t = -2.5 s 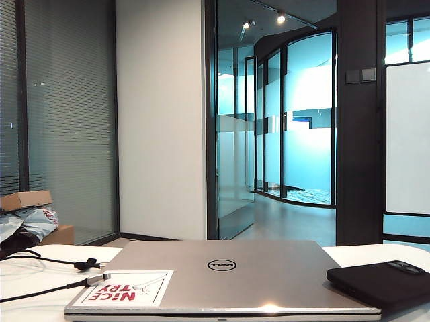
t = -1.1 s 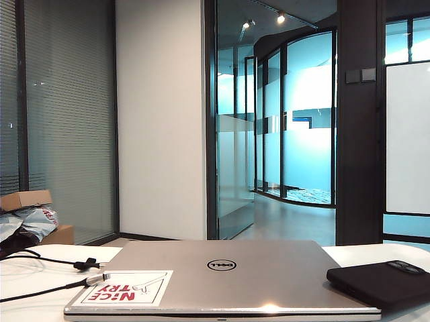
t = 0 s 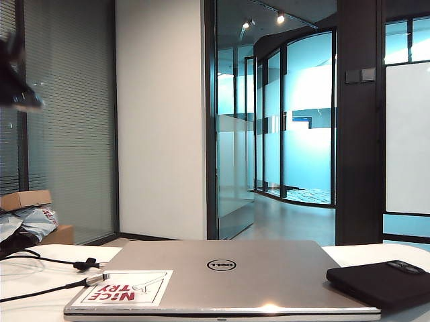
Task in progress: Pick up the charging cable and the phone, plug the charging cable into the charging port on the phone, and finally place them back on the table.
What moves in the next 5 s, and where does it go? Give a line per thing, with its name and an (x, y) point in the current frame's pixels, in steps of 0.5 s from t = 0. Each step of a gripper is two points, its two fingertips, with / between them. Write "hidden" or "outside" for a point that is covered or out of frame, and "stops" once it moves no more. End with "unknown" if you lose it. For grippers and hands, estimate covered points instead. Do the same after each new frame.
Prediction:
silver plug of black charging cable: (95, 280) (95, 280) (95, 280) (95, 280) (95, 280) (97, 277) (98, 275) (100, 267) (105, 188) (110, 108) (134, 82)
robot's left gripper: (39, 103)/(42, 103) (54, 171)/(59, 173) (49, 170)/(65, 210) (49, 218)/(57, 266) (61, 233)/(67, 282) (65, 249)/(70, 298) (70, 252)/(76, 296) (86, 278)/(86, 282) (94, 195)/(96, 197) (103, 106)/(106, 105) (144, 94)/(147, 92)
robot's right gripper: outside outside outside outside outside outside outside outside outside outside (402, 3)/(402, 3)

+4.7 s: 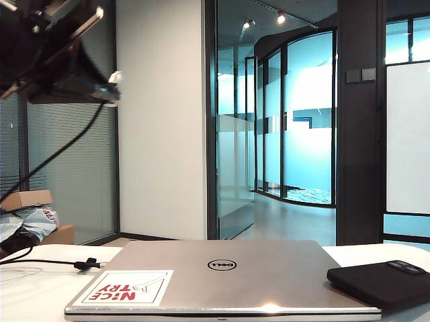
silver plug of black charging cable: (112, 85) (144, 81) (142, 88) (142, 93) stops
black smartphone: (384, 284) (384, 284) (384, 284) (384, 284) (384, 284) (384, 284) (384, 284) (383, 283) (382, 282) (376, 279) (384, 269)
robot's left gripper: (116, 97)/(119, 95) (146, 94)/(149, 92) (142, 108)/(145, 106) stops
robot's right gripper: outside (406, 27)/(407, 28) outside outside (428, 201)/outside (414, 241)/outside (399, 261)/outside (395, 259)/(427, 311) (393, 260)/(425, 311) (400, 272)/(418, 300) (407, 277)/(411, 283)

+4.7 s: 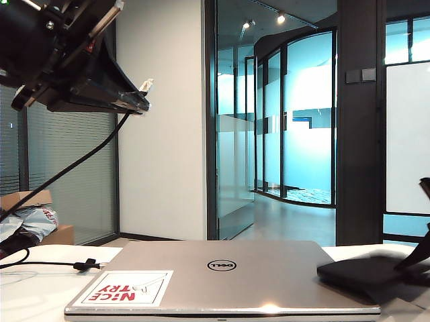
silver plug of black charging cable: (142, 93) (142, 93) (142, 93) (142, 93) (142, 93) (142, 94) (141, 95) (138, 109) (183, 160) (227, 177) (230, 171)
black smartphone: (373, 277) (391, 265) (410, 252) (425, 229) hidden hidden hidden (429, 275) (326, 187) (255, 128) (251, 130)
robot's left gripper: (142, 107)/(145, 106) (142, 107)/(145, 106) (142, 107)/(145, 106) (142, 107)/(145, 106) (142, 108)/(145, 106) (142, 109)/(145, 107) (142, 109)/(145, 107) (137, 123)/(141, 121) (165, 184)/(169, 182) (235, 186)/(239, 181) (237, 181)/(241, 175)
robot's right gripper: (405, 279)/(413, 291) (408, 276)/(412, 282) (415, 241)/(419, 245) outside outside outside outside outside (289, 158)/(291, 161) (256, 122)/(257, 126) (248, 128)/(249, 131)

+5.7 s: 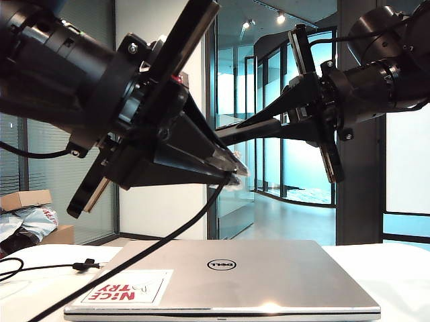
silver plug of black charging cable: (233, 163) (233, 163) (233, 163) (233, 162) (236, 159) (239, 153) (240, 150) (240, 150) (238, 150) (234, 153) (230, 152)
robot's left gripper: (238, 179)/(242, 174) (238, 179)/(242, 174) (238, 179)/(242, 174) (238, 179)/(242, 173) (241, 170)/(246, 165) (243, 166)/(247, 161) (243, 165)/(247, 160) (243, 165)/(247, 160) (241, 166)/(245, 160) (235, 167)/(239, 162) (235, 168)/(239, 163)
robot's right gripper: (239, 129)/(240, 133) (240, 132)/(241, 136) (233, 133)/(234, 136) (233, 133)/(234, 137) (233, 132)/(234, 136) (241, 140)/(242, 143) (241, 138)/(242, 142) (240, 136)/(241, 139) (239, 134)/(240, 137) (241, 137)/(242, 141) (230, 134)/(231, 138)

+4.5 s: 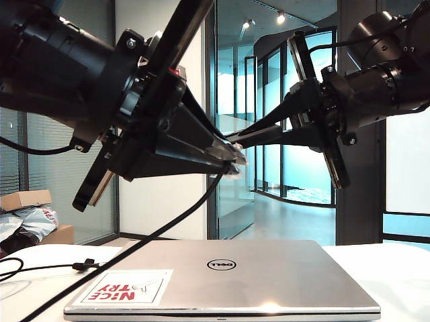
silver plug of black charging cable: (234, 153) (230, 151) (230, 149) (232, 148) (232, 149) (233, 151) (232, 151) (228, 151) (242, 166) (337, 206) hidden
black smartphone: (249, 138) (240, 135) (236, 126) (240, 127) (240, 127) (239, 127) (242, 132) (241, 131) (252, 145) (328, 180) (398, 213)
robot's left gripper: (235, 167)/(239, 162) (234, 168)/(238, 163) (234, 166)/(239, 161) (235, 164)/(239, 159) (235, 165)/(239, 160) (234, 166)/(238, 161) (236, 164)/(240, 159) (235, 162)/(239, 157) (214, 166)/(244, 126) (222, 59)/(223, 58) (167, 49)/(170, 47)
robot's right gripper: (241, 137)/(242, 141) (230, 134)/(231, 137) (227, 124)/(228, 128) (234, 125)/(235, 129) (232, 125)/(233, 129) (231, 124)/(233, 128) (233, 131)/(234, 135) (231, 132)/(233, 135) (233, 137)/(234, 141) (314, 178)/(316, 180) (410, 200)/(413, 202)

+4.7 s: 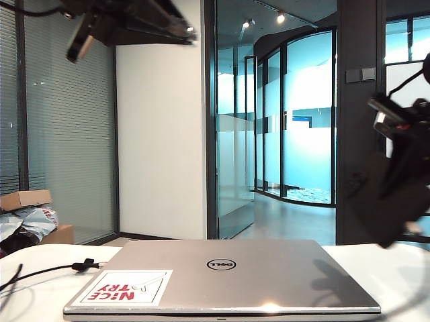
black smartphone: (388, 201) (407, 223) (408, 259) (405, 270) (405, 284) stops
robot's left gripper: (192, 40)/(195, 37) (164, 47)/(167, 45) (164, 47)/(167, 45) (164, 47)/(167, 45) (160, 39)/(163, 37) (124, 87)/(127, 85) (119, 108)/(121, 107) (17, 60)/(19, 59) outside outside outside
robot's right gripper: (379, 197)/(382, 199) (409, 220)/(412, 222) (409, 252)/(412, 254) (408, 256)/outside outside outside outside stops

